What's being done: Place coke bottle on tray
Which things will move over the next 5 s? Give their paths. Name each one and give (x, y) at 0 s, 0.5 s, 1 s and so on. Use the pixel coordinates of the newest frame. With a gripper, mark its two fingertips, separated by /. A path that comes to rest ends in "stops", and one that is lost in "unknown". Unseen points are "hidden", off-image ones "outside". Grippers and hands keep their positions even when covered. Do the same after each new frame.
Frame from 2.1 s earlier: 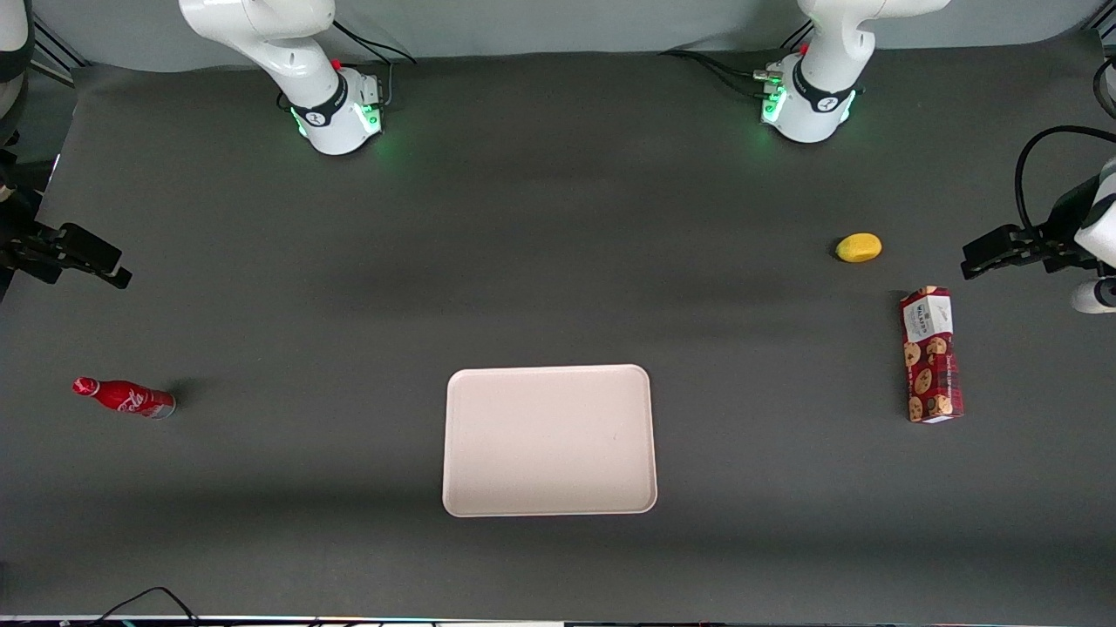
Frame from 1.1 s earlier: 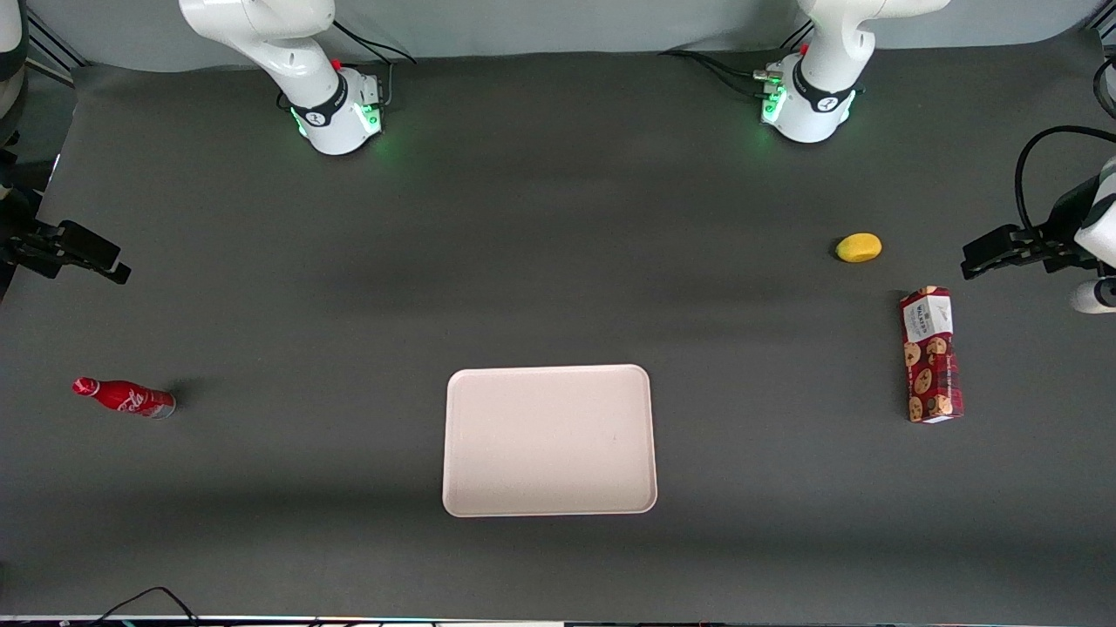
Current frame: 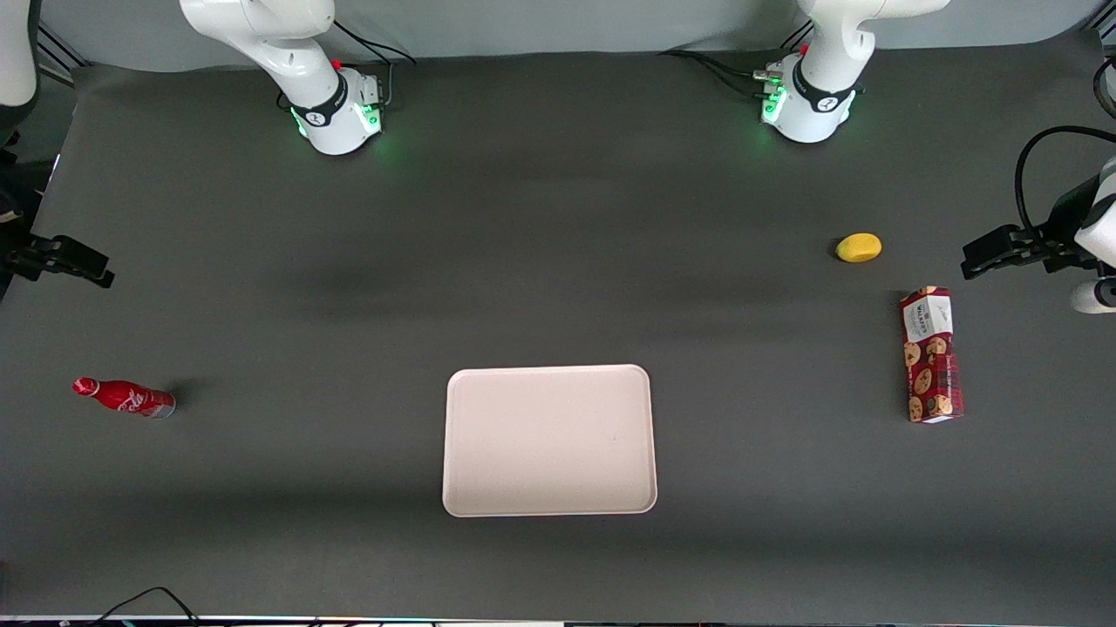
red coke bottle: (129, 399) (129, 399) (129, 399) (129, 399) (129, 399) (129, 399) (130, 399) (129, 399) (94, 394) (45, 321) (122, 308)
gripper: (45, 276)/(111, 282) (6, 308)/(71, 298) (43, 354)/(95, 335) (36, 386)/(92, 367) (61, 400)/(112, 381) (71, 400)/(118, 382) (85, 399)/(112, 388) (91, 398)/(108, 392) (55, 400)/(74, 392) outside (60, 306)/(82, 302)

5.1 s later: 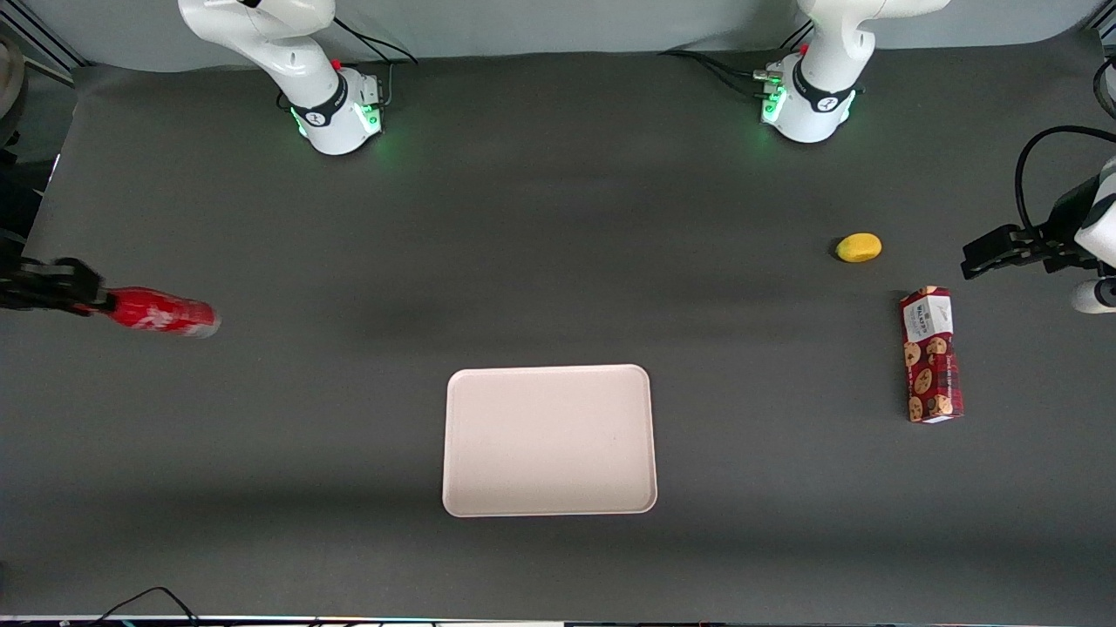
red coke bottle: (152, 310) (384, 341) (428, 386) (460, 431) stops
gripper: (120, 309)/(141, 307) (352, 334)/(372, 337) (404, 408)/(422, 412) (431, 427)/(448, 432) (435, 432)/(452, 436) (426, 429)/(462, 438) (417, 430)/(467, 442) (322, 385)/(387, 385) (189, 276)/(255, 275) (118, 259)/(177, 266) (85, 268)/(141, 280)

